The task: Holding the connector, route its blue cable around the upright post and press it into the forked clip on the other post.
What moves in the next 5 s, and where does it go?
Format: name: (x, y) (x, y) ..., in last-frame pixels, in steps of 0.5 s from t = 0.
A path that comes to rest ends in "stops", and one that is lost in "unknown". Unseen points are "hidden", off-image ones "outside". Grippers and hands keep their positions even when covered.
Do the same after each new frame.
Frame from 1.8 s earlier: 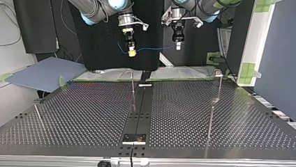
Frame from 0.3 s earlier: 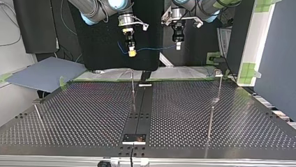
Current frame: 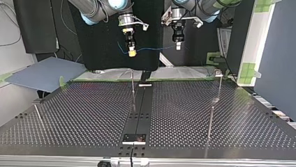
blue cable: (163, 48) (163, 48) (163, 48) (162, 49) (161, 50) (162, 52) (165, 56) (168, 60) (173, 66) (181, 75) (188, 87)
robot's left gripper: (178, 48) (178, 48) (178, 48) (178, 48) (178, 48) (178, 48) (184, 52) (191, 58) (201, 64) (219, 75) (234, 88)
robot's right gripper: (132, 53) (132, 51) (132, 53) (131, 57) (126, 61) (126, 62) (128, 62) (130, 64) (131, 71) (137, 78) (137, 88)

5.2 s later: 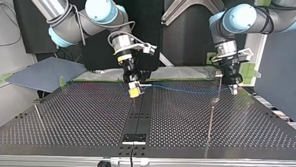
blue cable: (191, 91) (196, 106) (200, 115) (202, 119) (205, 123) (202, 121) (199, 118) (194, 114) (193, 113) (191, 112) (188, 109)
robot's left gripper: (236, 93) (242, 106) (244, 121) (254, 137) (255, 139) (243, 134) (231, 127) (222, 121) (218, 120) (216, 119) (212, 116)
robot's right gripper: (136, 93) (131, 108) (140, 109) (147, 111) (148, 109) (149, 106) (149, 102) (152, 95) (153, 94) (150, 91) (147, 84)

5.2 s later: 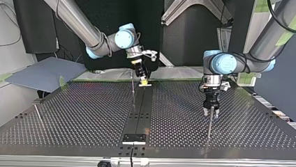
blue cable: (187, 107) (185, 106) (182, 103) (182, 98) (179, 93) (175, 94) (177, 92) (177, 92) (177, 91) (179, 89) (179, 88)
robot's left gripper: (212, 115) (212, 115) (212, 115) (212, 115) (212, 114) (211, 114) (211, 114) (212, 114) (212, 114) (213, 114) (207, 111)
robot's right gripper: (144, 81) (133, 77) (123, 72) (116, 64) (110, 54) (107, 52) (111, 51) (111, 53) (109, 51) (108, 49) (107, 53)

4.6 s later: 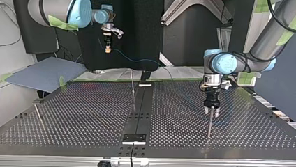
robot's left gripper: (212, 114) (205, 110) (202, 104) (204, 98) (204, 90) (213, 90) (225, 97) (223, 103) (221, 100) (219, 93) (220, 89)

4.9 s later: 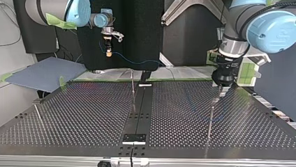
robot's left gripper: (220, 89) (220, 85) (220, 78) (226, 78) (233, 84) (244, 96) (237, 96) (232, 95) (228, 101) (230, 103) (225, 106)

